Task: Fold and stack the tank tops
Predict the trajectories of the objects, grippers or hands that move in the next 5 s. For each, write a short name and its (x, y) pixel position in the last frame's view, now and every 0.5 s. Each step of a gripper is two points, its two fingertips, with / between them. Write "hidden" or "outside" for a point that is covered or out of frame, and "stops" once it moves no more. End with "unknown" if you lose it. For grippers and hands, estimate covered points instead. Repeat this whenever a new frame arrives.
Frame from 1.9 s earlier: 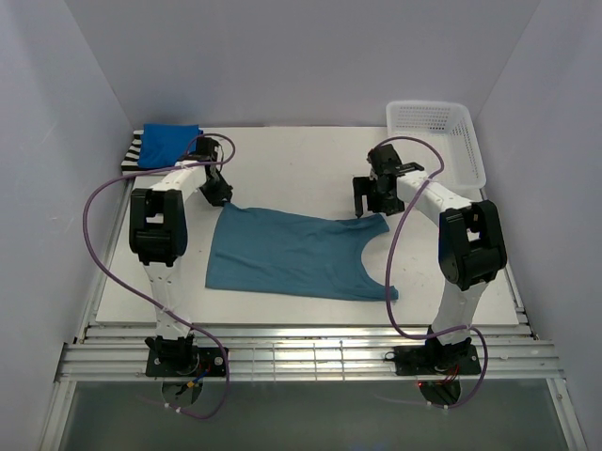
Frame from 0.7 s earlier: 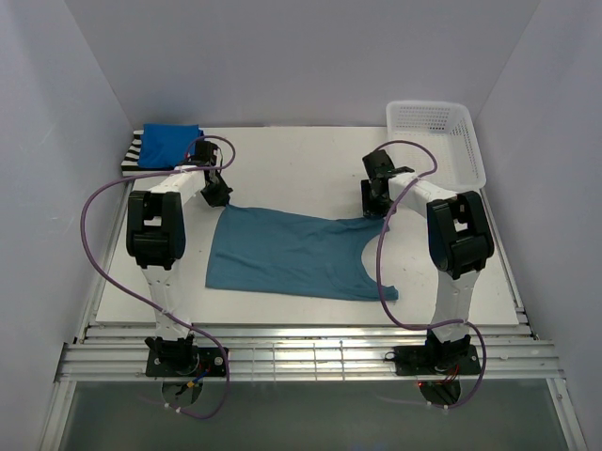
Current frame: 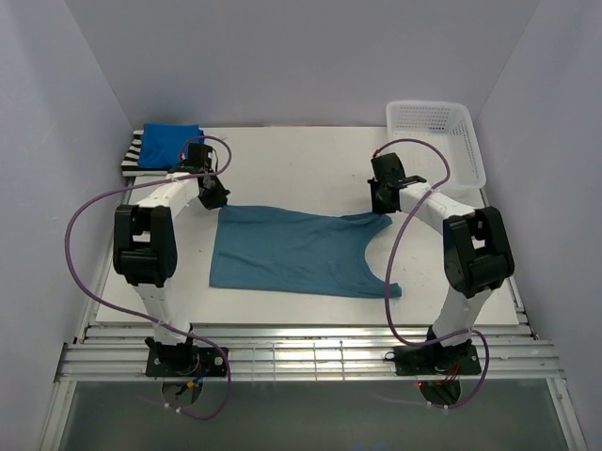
teal tank top: (296, 251) (298, 256) (300, 261) (301, 265) (302, 266) (302, 266) (303, 265) (296, 258) (290, 251) (286, 246) (286, 246)
robot's left gripper: (225, 204)/(225, 204) (221, 220)/(221, 220) (218, 232)/(218, 232) (216, 242)/(216, 242) (204, 263)/(224, 242) (210, 234)/(231, 212) (228, 255)/(248, 235) (248, 304)/(266, 280) (253, 277)/(275, 254) (218, 308)/(242, 287) (230, 320)/(239, 312)
robot's right gripper: (381, 210)/(381, 210) (384, 218)/(385, 218) (388, 229)/(388, 229) (389, 236)/(390, 236) (384, 248)/(397, 249) (346, 240)/(372, 235) (326, 249)/(349, 249) (279, 192)/(296, 188) (272, 164)/(290, 154) (298, 299)/(311, 274) (271, 332)/(281, 303)

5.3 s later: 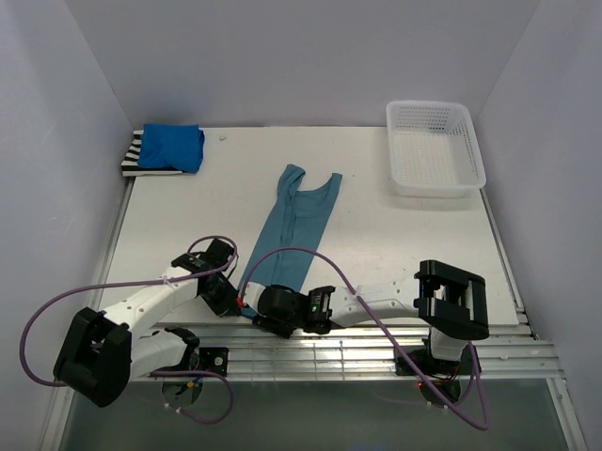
teal tank top: (286, 246) (288, 245) (294, 233) (294, 226) (295, 225) (295, 224) (295, 224) (295, 224) (298, 224) (300, 227) (296, 243)
robot's left gripper: (239, 313)/(239, 313) (243, 301)/(243, 301) (257, 255)/(257, 255) (273, 212)/(273, 212) (280, 206)/(280, 206) (272, 206)/(297, 196) (226, 206)/(251, 190) (245, 257)/(267, 241) (260, 259)/(267, 254) (258, 261)/(258, 261) (249, 260)/(249, 260)
robot's right gripper: (274, 324)/(280, 308) (278, 316)/(278, 316) (292, 272)/(292, 272) (307, 235)/(307, 235) (313, 229)/(314, 229) (311, 226)/(327, 216) (288, 243)/(305, 227) (288, 276)/(303, 253) (298, 274)/(309, 260) (302, 268)/(302, 268) (297, 289)/(298, 288)

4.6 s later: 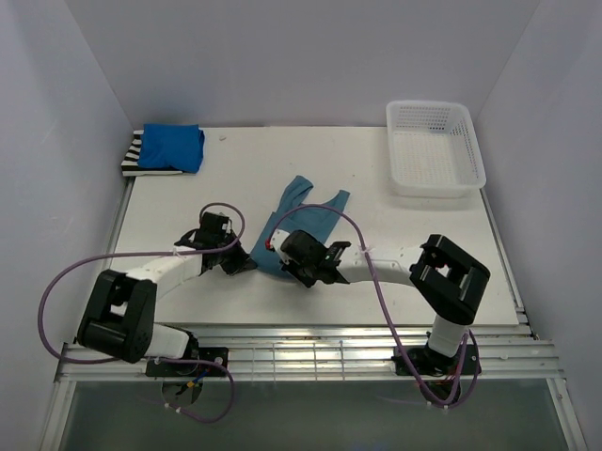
teal tank top: (297, 230) (295, 248) (291, 243) (304, 239) (305, 235) (306, 233) (305, 234) (303, 235) (303, 236) (299, 235) (261, 200)
robot's left gripper: (255, 265)/(255, 265) (250, 247)/(250, 247) (268, 213)/(268, 213) (297, 200)/(297, 200) (286, 199)/(308, 186) (282, 202)/(305, 190) (281, 239)/(303, 227) (268, 231)/(293, 224) (266, 229)/(291, 226) (288, 237)/(288, 237) (248, 187)/(248, 187)
robot's right gripper: (301, 275)/(301, 274) (296, 287)/(296, 286) (313, 257)/(314, 256) (333, 245)/(334, 244) (335, 234)/(353, 232) (321, 218)/(338, 217) (314, 222)/(330, 224) (320, 212)/(337, 208) (340, 230)/(360, 222) (347, 227)/(369, 218) (354, 224)/(378, 214)

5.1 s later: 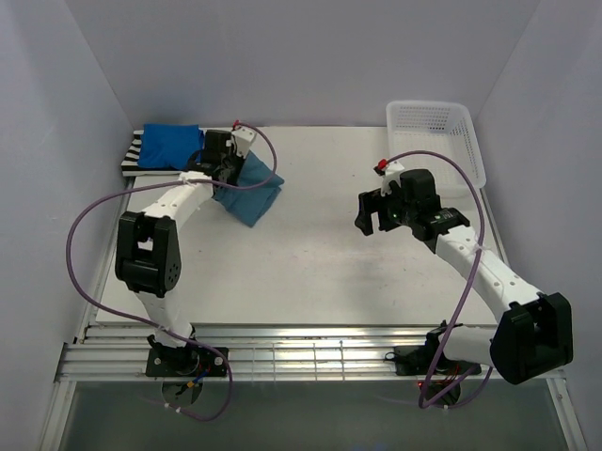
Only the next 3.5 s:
teal tank top: (248, 188) (213, 163) (192, 146) (185, 131) (179, 128) (179, 139) (179, 144) (179, 146)
robot's left gripper: (234, 174)/(234, 174) (187, 146)/(187, 146) (168, 130)/(168, 130) (166, 115)/(166, 115) (157, 112)/(158, 112) (142, 131)/(169, 134) (134, 110)/(162, 108) (159, 147)/(181, 141)
robot's right gripper: (356, 222)/(381, 213) (364, 213)/(391, 204) (362, 214)/(389, 204) (361, 213)/(387, 204) (358, 213)/(384, 204) (356, 210)/(382, 203) (358, 208)/(385, 202) (354, 213)/(381, 208)

